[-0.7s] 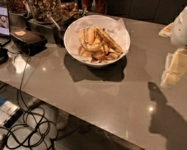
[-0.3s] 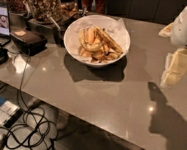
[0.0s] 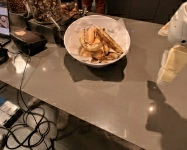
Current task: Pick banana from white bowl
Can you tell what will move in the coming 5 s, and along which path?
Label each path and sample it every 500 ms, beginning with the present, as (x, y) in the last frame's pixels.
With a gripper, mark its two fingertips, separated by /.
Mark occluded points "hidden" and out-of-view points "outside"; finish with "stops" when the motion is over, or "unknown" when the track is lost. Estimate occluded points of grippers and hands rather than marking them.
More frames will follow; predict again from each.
robot gripper: (162, 84)/(160, 78) (146, 70)/(145, 64) (134, 61)/(134, 56) (124, 55)/(123, 50) (117, 51)/(116, 46) (113, 43)/(114, 39) (114, 38)/(114, 34) (114, 35)/(115, 32) (112, 37)/(114, 33) (109, 39)/(113, 35) (107, 41)/(112, 35)

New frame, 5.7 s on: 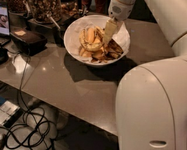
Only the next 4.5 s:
long brown-spotted banana: (109, 40) (109, 40) (109, 40) (109, 35) (105, 32) (99, 31) (97, 29) (94, 34) (92, 35) (79, 39)
robot gripper: (105, 45)/(112, 37) (106, 46)/(110, 38) (106, 47)/(110, 40) (107, 41)/(110, 34) (103, 39)/(106, 32) (97, 38)/(100, 32) (96, 37)/(99, 30) (93, 42)/(96, 34) (92, 44)/(95, 36) (79, 48)/(83, 39)

